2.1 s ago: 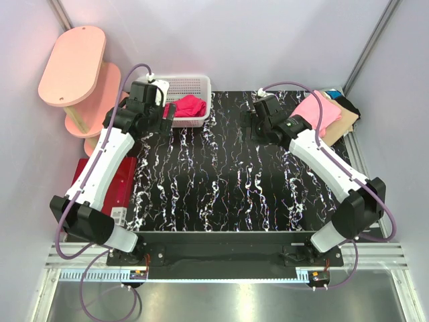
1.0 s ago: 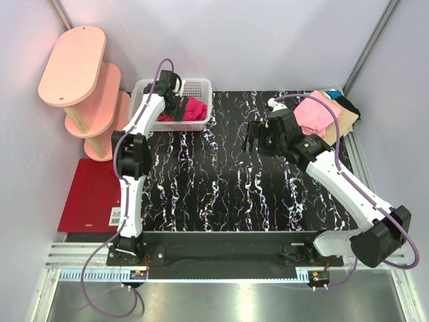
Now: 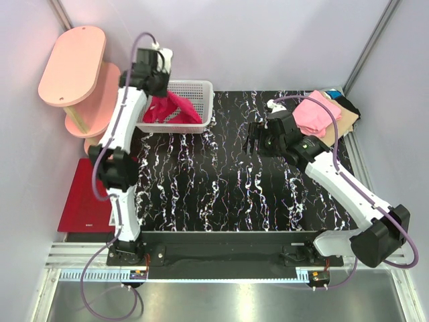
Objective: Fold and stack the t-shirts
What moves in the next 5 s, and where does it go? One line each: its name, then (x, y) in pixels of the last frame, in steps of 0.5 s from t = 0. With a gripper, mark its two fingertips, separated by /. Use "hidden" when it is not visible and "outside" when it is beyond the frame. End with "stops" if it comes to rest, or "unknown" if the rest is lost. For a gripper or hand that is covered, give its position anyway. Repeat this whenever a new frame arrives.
red t-shirt: (172, 109) (173, 109) (214, 193) (217, 204) (217, 205) (217, 205) (217, 205) (217, 205) (217, 205) (212, 201) (194, 178)
robot's left gripper: (165, 93)/(165, 93) (173, 72)/(173, 72) (192, 116)/(205, 141) (167, 126)/(183, 138) (170, 133)/(183, 140) (171, 133)/(185, 139) (167, 125)/(181, 130) (159, 131)/(175, 137) (155, 143)/(171, 150) (146, 142)/(164, 149) (129, 149)/(147, 151)
robot's right gripper: (244, 148)/(262, 149) (245, 152)/(263, 153) (248, 149)/(266, 150) (237, 144)/(254, 145) (229, 147)/(246, 148) (231, 146)/(248, 147) (233, 149)/(250, 150) (202, 181)/(218, 174) (200, 183)/(214, 172) (203, 178)/(204, 177) (162, 125)/(162, 125)

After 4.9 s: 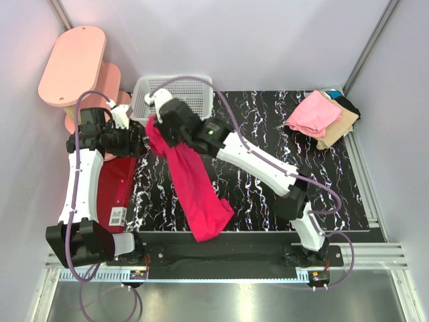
red t-shirt: (190, 181) (215, 163) (206, 146) (210, 150) (234, 174) (216, 169) (164, 151) (175, 133) (161, 130) (195, 146) (224, 183)
robot's left gripper: (129, 149)/(147, 151) (134, 148)/(151, 150) (110, 140)/(128, 138) (103, 142)/(121, 139) (112, 143)/(129, 141) (110, 141)/(125, 139) (80, 148)/(95, 142) (89, 153)/(103, 148) (94, 158)/(108, 153) (98, 155)/(112, 151) (140, 145)/(153, 147)
robot's right gripper: (166, 134)/(166, 134) (217, 116)/(217, 116) (212, 102)/(212, 102) (173, 97)/(173, 97) (249, 116)/(249, 116) (208, 137)/(208, 137) (154, 105)/(154, 105) (158, 80)/(158, 80) (140, 85)/(140, 85) (207, 105)/(207, 105) (245, 180)/(260, 181)

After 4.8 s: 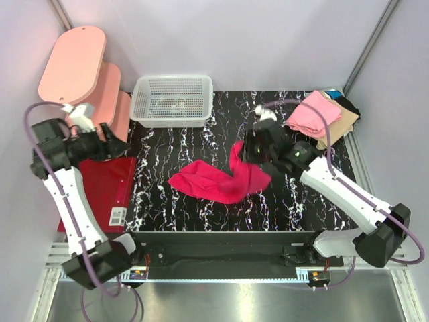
red t-shirt: (223, 178) (226, 188) (227, 190) (227, 190) (227, 190) (227, 190) (227, 190) (212, 177) (201, 169) stops
robot's left gripper: (116, 146)/(130, 145) (153, 146)/(166, 148) (180, 158)/(192, 163) (184, 168)/(195, 173) (186, 169)/(195, 174) (187, 169)/(196, 174) (192, 170)/(192, 170) (185, 136)/(185, 136) (178, 150)/(178, 150) (176, 153)/(176, 153) (176, 153)/(176, 153)
robot's right gripper: (239, 154)/(246, 154) (246, 170)/(263, 171) (252, 175)/(265, 175) (255, 175)/(266, 176) (256, 176)/(261, 176) (256, 176)/(259, 176) (255, 176)/(255, 176) (258, 150)/(258, 150) (249, 175)/(259, 176) (226, 155)/(237, 156) (224, 157)/(235, 158)

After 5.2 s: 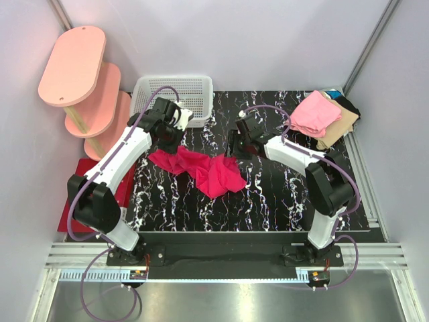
red t-shirt: (201, 170) (202, 170) (202, 160) (199, 160) (194, 186) (209, 184) (210, 195) stops
robot's left gripper: (176, 153)/(176, 153) (176, 154)/(176, 154) (155, 137)/(155, 137) (116, 132)/(116, 132) (140, 144)/(140, 144) (144, 157)/(144, 157) (147, 154)/(147, 154) stops
robot's right gripper: (226, 156)/(237, 157) (231, 160)/(231, 160) (236, 131)/(236, 131) (270, 149)/(270, 149) (269, 157)/(269, 157) (261, 202)/(272, 204) (241, 175)/(254, 177) (232, 181)/(243, 182) (235, 187)/(238, 188) (234, 175)/(234, 175) (237, 186)/(249, 187)

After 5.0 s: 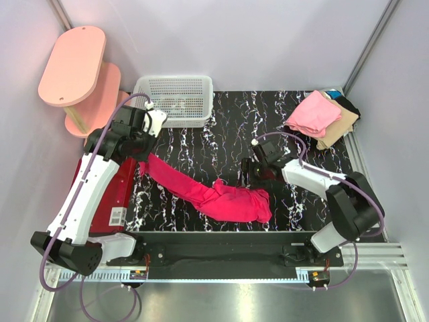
red t-shirt: (210, 195) (209, 195) (208, 193) (212, 201) (214, 205) (214, 205) (214, 205) (214, 205) (211, 194) (200, 170) (206, 169)
robot's left gripper: (146, 153)/(146, 153) (146, 153)/(146, 153) (146, 153)/(146, 153) (147, 151)/(147, 151) (147, 149)/(147, 149) (146, 149)/(146, 149) (146, 149)/(146, 149) (146, 150)/(146, 150) (143, 151)/(143, 151) (113, 127)/(113, 127) (88, 124)/(88, 124)
robot's right gripper: (238, 187)/(250, 188) (239, 191)/(243, 191) (239, 184)/(239, 184) (250, 223)/(257, 224) (250, 204)/(259, 205) (254, 198)/(263, 199) (249, 189)/(257, 190) (252, 188)/(252, 188) (254, 159)/(254, 159) (268, 151)/(268, 151) (308, 148)/(308, 148)

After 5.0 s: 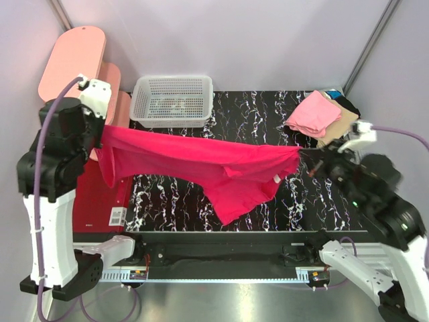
red t-shirt: (204, 168) (216, 186) (218, 193) (215, 189) (206, 175) stops
robot's left gripper: (90, 125)/(90, 125) (96, 145)/(96, 145) (136, 159)/(136, 159) (146, 148)/(146, 148) (128, 132)/(144, 144) (140, 136)/(157, 150) (143, 146)/(155, 156) (144, 148)/(150, 153) (145, 152)/(151, 157) (148, 155)/(148, 155) (148, 156)/(148, 156)
robot's right gripper: (300, 148)/(300, 148) (338, 153)/(338, 153) (285, 129)/(285, 129) (275, 139)/(275, 139) (271, 127)/(271, 127) (265, 125)/(282, 130) (263, 136)/(277, 141) (263, 143)/(276, 148) (263, 144)/(276, 149) (263, 151)/(277, 157) (261, 151)/(268, 154)

